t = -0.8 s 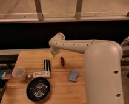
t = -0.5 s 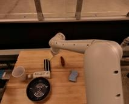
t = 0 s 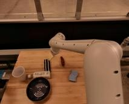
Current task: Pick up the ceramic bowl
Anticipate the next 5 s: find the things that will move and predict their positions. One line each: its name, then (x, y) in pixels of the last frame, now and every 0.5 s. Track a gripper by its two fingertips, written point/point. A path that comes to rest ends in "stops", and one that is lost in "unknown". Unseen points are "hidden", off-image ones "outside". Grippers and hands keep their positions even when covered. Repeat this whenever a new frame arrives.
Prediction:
black ceramic bowl: (39, 90) (39, 90) (39, 90) (39, 90) (39, 90) (39, 90) (39, 90) (39, 90) (39, 90) (39, 90) (42, 88)
robot's right gripper: (50, 60)/(58, 52) (50, 60)/(58, 52) (50, 60)/(58, 52) (50, 63)/(59, 54) (50, 68)/(60, 58) (49, 74)/(59, 64) (49, 74)/(59, 64) (49, 78)/(59, 68) (45, 84)/(55, 73) (43, 87)/(53, 77) (45, 88)/(51, 83)

